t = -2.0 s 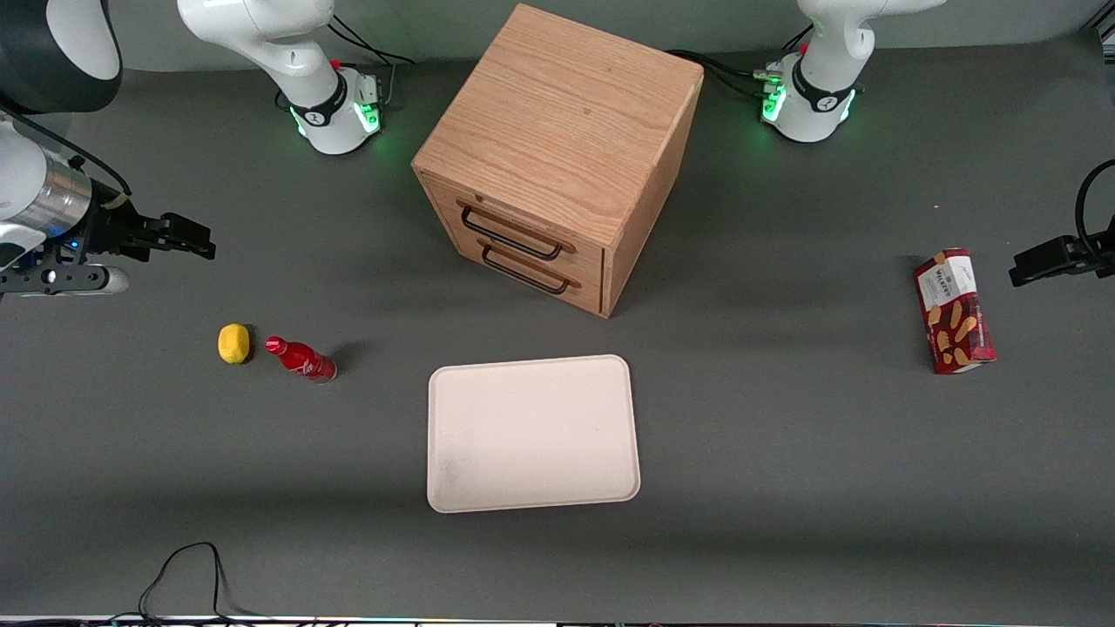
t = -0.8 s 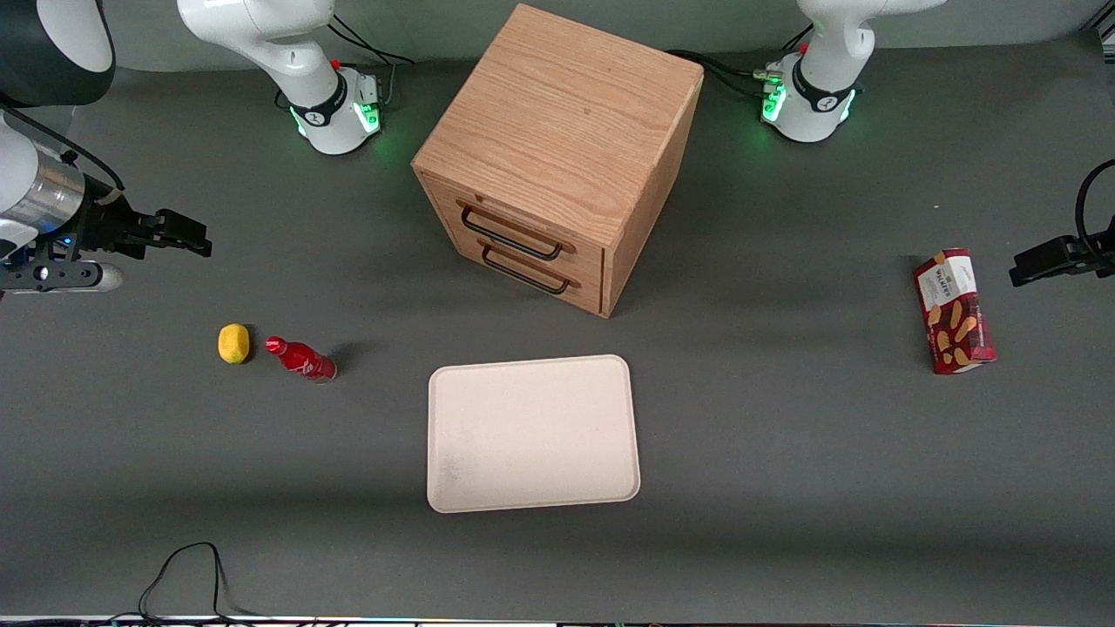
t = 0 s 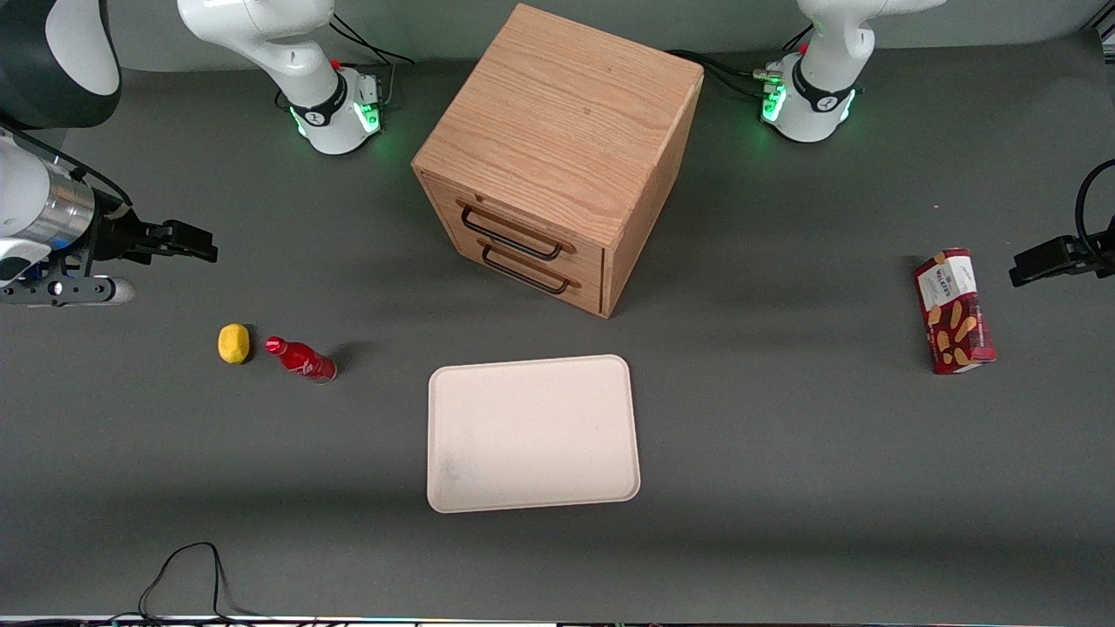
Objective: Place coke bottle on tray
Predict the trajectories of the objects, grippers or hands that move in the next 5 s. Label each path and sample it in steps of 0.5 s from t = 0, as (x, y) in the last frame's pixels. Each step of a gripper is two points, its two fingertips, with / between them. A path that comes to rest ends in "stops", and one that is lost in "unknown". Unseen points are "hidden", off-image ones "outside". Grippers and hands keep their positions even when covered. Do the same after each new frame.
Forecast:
red coke bottle: (303, 361) (303, 361) (303, 361) (303, 361) (303, 361) (303, 361) (303, 361) (303, 361) (300, 357) (261, 329) (247, 324)
gripper: (150, 256)/(211, 254) (162, 243)/(221, 241) (189, 281)/(245, 280) (237, 331)/(290, 328) (256, 353)/(307, 348) (264, 352)/(313, 346) (266, 352)/(306, 346) (276, 350)/(293, 348) (273, 349)/(291, 346) (231, 318)/(251, 316) (170, 282)/(193, 281)

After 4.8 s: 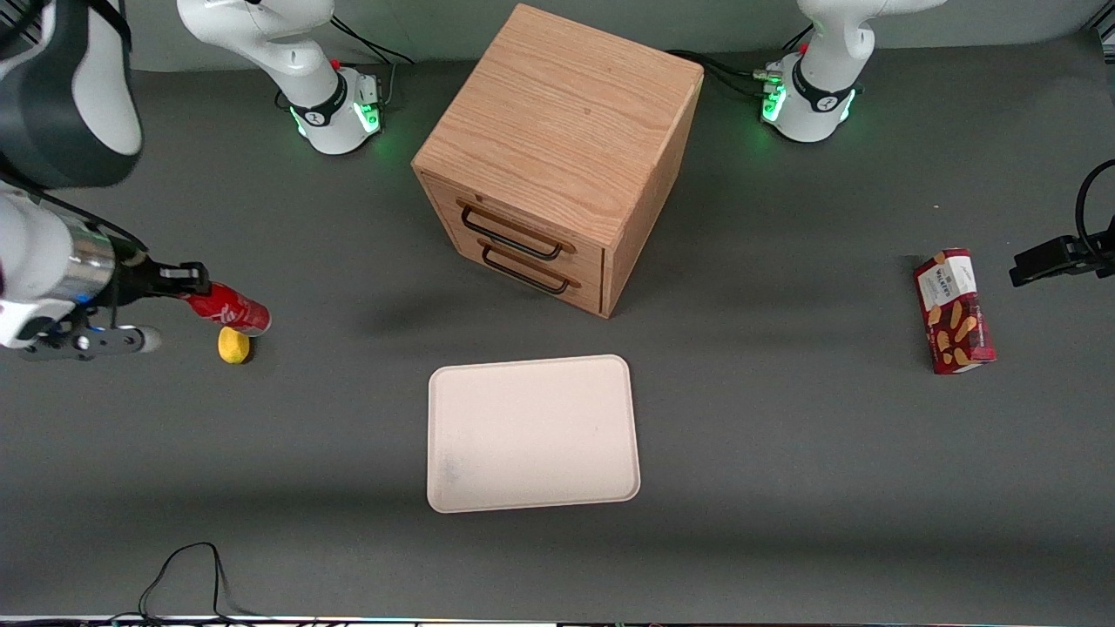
red coke bottle: (226, 307) (279, 350) (353, 402) (413, 444) (442, 465) (446, 470) stops
gripper: (188, 293)/(210, 290) (219, 323)/(242, 322) (313, 394)/(334, 394) (397, 425)/(417, 425) (420, 445)/(438, 447) (422, 449)/(441, 451) (423, 450)/(442, 451) (410, 453)/(455, 457) (406, 452)/(458, 458) (399, 442)/(452, 449) (362, 396)/(418, 403)

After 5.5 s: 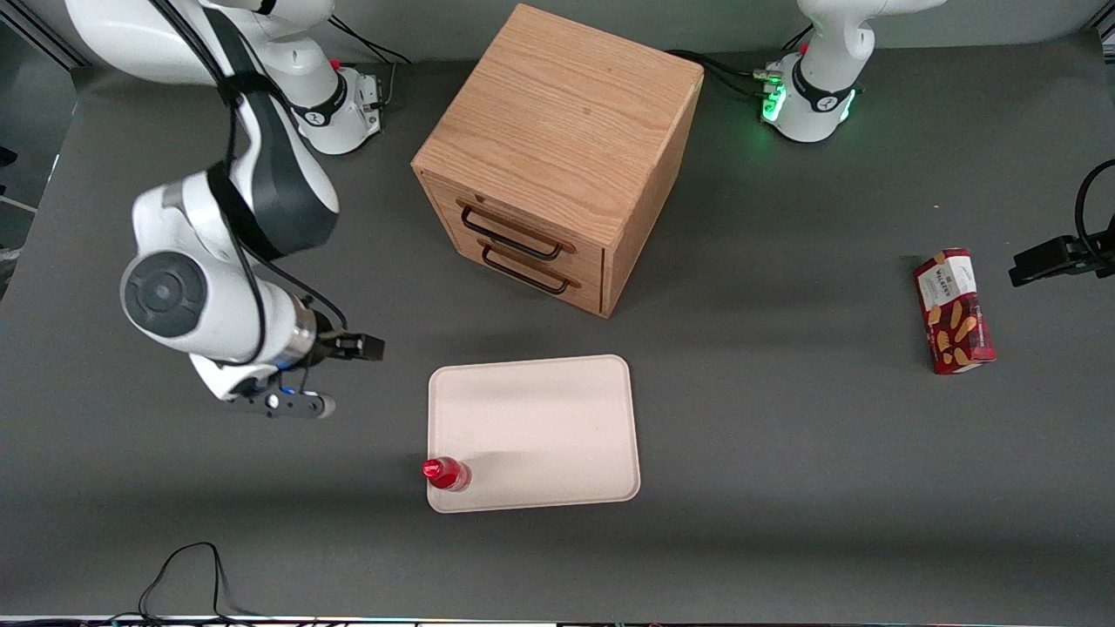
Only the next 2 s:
gripper: (316, 350)/(373, 354) (232, 286)/(291, 283) (192, 244)/(250, 241) (171, 241)/(230, 237) (163, 237)/(225, 233)

